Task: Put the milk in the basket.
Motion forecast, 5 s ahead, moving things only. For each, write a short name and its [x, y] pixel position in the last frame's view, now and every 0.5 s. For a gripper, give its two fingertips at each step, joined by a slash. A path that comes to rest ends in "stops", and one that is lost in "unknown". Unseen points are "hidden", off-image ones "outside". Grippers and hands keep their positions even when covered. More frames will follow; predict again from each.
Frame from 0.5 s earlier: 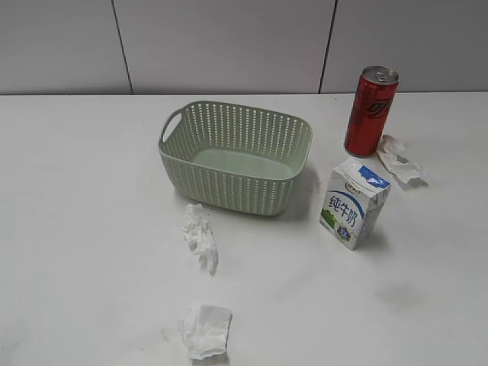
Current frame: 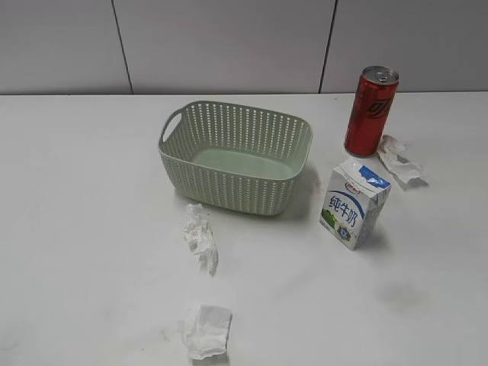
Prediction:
white and blue milk carton: [355, 204] [355, 204] [355, 204] [355, 204] [355, 204] [355, 204] [355, 204] [355, 204] [358, 207] [358, 182] [338, 140]
robot's right gripper: outside outside outside outside [393, 155]/[437, 134] [357, 187]/[393, 162] [338, 201]/[370, 178] [336, 212]/[362, 193] [339, 210]/[359, 195] [342, 184]/[363, 170] [318, 122]/[341, 109]

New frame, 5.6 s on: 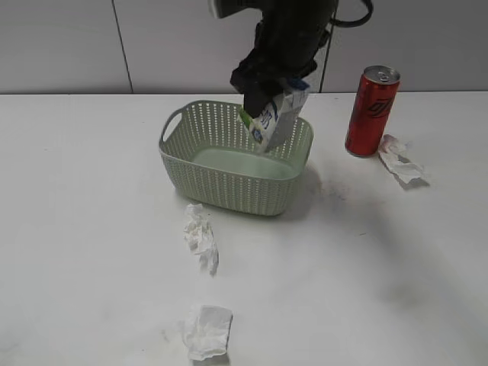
white and blue milk carton: [274, 111] [265, 153] [261, 157] stops
robot's right gripper: [254, 109]/[276, 95] [248, 154]/[266, 140] [241, 161]/[268, 139] [237, 122]/[267, 100] [299, 49]/[340, 31] [432, 86]/[483, 78] outside outside outside outside outside

